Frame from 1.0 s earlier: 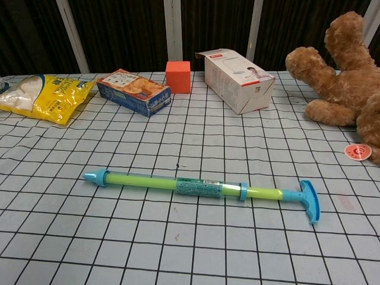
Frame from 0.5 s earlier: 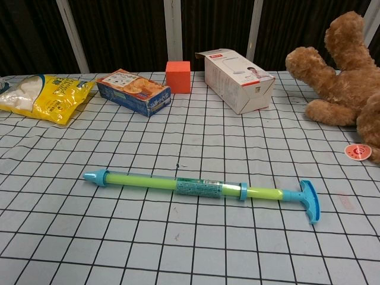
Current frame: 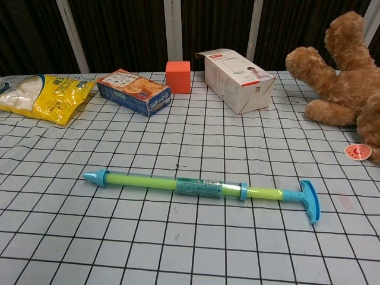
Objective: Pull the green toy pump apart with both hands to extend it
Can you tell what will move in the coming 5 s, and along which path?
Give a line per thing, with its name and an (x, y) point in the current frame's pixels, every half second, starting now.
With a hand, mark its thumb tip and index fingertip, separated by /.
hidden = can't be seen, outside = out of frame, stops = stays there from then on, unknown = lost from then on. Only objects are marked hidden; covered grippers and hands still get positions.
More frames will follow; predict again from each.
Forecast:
green and blue toy pump: (203, 188) (203, 188) (203, 188) (203, 188) (203, 188) (205, 190) (208, 185) (210, 179) (212, 175) stops
left robot hand: outside outside outside outside outside outside outside outside (58, 175)/(74, 145) (89, 177)/(102, 154) (113, 184)/(122, 164)
right robot hand: outside (379, 166)/(366, 131) (326, 197)/(309, 164) (296, 208)/(283, 180) (286, 204)/(279, 185) (288, 207)/(287, 192) (291, 198)/(289, 184) (293, 189)/(292, 175) (294, 184)/(293, 169) stops

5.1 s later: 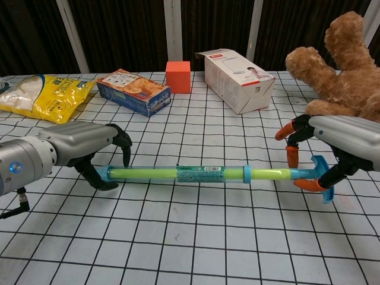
green and blue toy pump: (212, 174) (212, 174) (209, 170) (203, 163) (198, 152) (196, 142) (198, 139) (201, 138) (201, 146) (191, 160) (191, 160)
left robot hand: (117, 185)/(126, 166) (121, 186)/(125, 170) (112, 183)/(115, 168) (94, 179)/(97, 164) (71, 166)/(74, 154) (51, 156)/(55, 144) (44, 155)/(48, 143) (42, 157)/(46, 145) (40, 162)/(52, 137) (32, 172)/(62, 113) outside
right robot hand: (294, 182)/(293, 168) (294, 180)/(293, 166) (298, 174)/(298, 160) (307, 165)/(309, 152) (325, 156)/(327, 144) (342, 147)/(344, 134) (353, 141)/(355, 128) (360, 140)/(363, 126) (369, 143)/(368, 119) (379, 148)/(369, 95) outside

